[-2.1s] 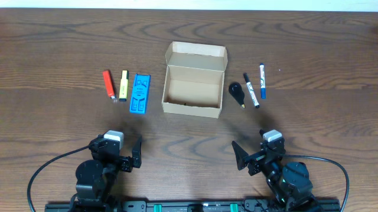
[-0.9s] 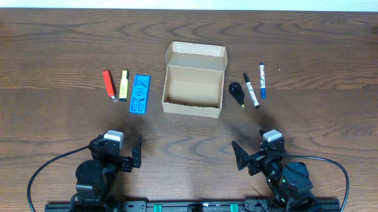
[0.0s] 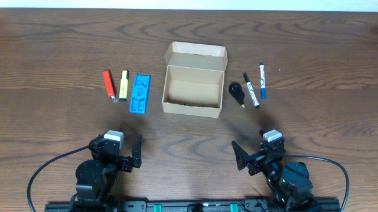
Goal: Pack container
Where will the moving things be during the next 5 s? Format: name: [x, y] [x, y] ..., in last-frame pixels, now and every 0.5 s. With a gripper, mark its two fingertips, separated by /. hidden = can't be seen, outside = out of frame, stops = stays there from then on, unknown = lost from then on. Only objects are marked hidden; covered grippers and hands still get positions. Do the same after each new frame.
blue whiteboard eraser: [140, 94] [140, 94] [140, 94] [140, 94] [140, 94] [140, 94] [142, 95] [145, 95] [141, 62] [185, 59] [198, 80]
robot's left gripper: [112, 131]/[141, 137] [114, 132]/[141, 135] [106, 102]/[136, 107] [117, 79]/[144, 85] [128, 89]/[151, 95] [130, 91]/[153, 98] [136, 94]/[156, 100] [139, 95]/[151, 98] [133, 61]/[147, 64] [180, 58]/[190, 69] [196, 78]/[198, 92]

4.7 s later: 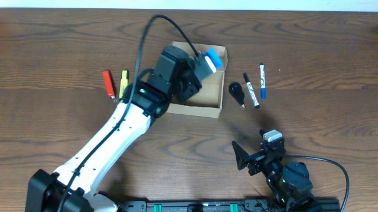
blue whiteboard eraser: [194, 71] [201, 85] [195, 90] [192, 94] [189, 95] [188, 99] stops
robot's left gripper: [192, 67]/[199, 80] [198, 80]/[198, 95] [192, 84]/[192, 98] [190, 89]/[189, 102] [186, 87]/[185, 102] [186, 85]/[185, 103] [184, 56]/[193, 78] [109, 46]/[135, 52] [94, 68]/[118, 65] [97, 79]/[119, 75] [102, 83]/[119, 80]

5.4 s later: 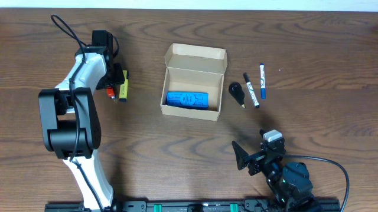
red stapler: [109, 85] [109, 85] [110, 80] [108, 74] hidden hidden hidden hidden hidden [190, 87] [190, 85]
robot's left gripper: [106, 84]/[117, 81] [108, 84]/[116, 82] [110, 84]/[114, 83] [121, 46]/[125, 47] [172, 47]/[174, 51] [194, 69]/[195, 73] [192, 82]/[192, 86] [192, 80]/[191, 84] [190, 82]/[190, 86] [190, 79]/[190, 88] [190, 70]/[193, 82]

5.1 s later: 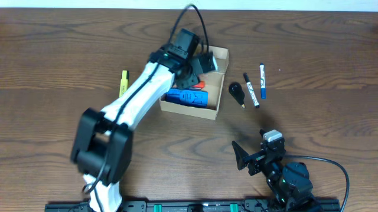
robot's left gripper: [190, 64]/[195, 78] [153, 66]/[167, 80] [99, 71]/[115, 73] [99, 70]/[115, 72] [106, 72]/[122, 76] [104, 72]/[124, 77] [99, 67]/[118, 71] [107, 76]/[123, 79] [119, 83]/[133, 86] [123, 84]/[133, 86] [125, 86]/[129, 87]
robot's right gripper: [233, 142]/[260, 131] [233, 142]/[260, 131] [233, 142]/[260, 131] [233, 142]/[260, 131] [233, 142]/[260, 131] [228, 143]/[250, 131] [227, 142]/[248, 129] [224, 148]/[244, 133] [228, 145]/[250, 135] stops

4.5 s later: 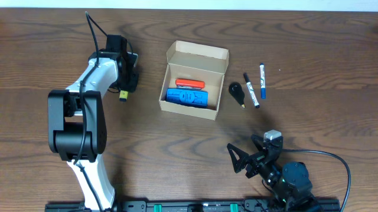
yellow highlighter: [125, 86] [124, 82] [149, 68] [189, 73] [208, 87] [214, 94] [214, 90] [212, 94] [212, 95] [212, 97] [212, 98]
robot's left gripper: [123, 84]/[133, 86] [125, 86]/[129, 87] [136, 45]/[141, 46] [199, 69]/[204, 70] [205, 83]/[209, 84] [212, 89]/[217, 90] [212, 84]/[217, 85] [210, 90]/[214, 91] [211, 91]/[216, 92] [208, 90]/[219, 93] [194, 76]/[207, 79]

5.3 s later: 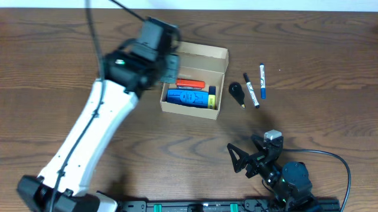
robot's left gripper: [155, 62]/[170, 65] [118, 70]/[131, 72] [112, 68]/[124, 72] [99, 63]/[130, 77] stops
robot's right gripper: [229, 145]/[251, 137] [225, 146]/[243, 139] [236, 127]/[262, 126] [241, 105]/[268, 100] [234, 100]/[257, 92] [227, 98]/[247, 89] [227, 94]/[242, 87] [230, 93]/[240, 88] [236, 89]/[248, 86] [222, 65]/[235, 60] [185, 77]/[194, 69]

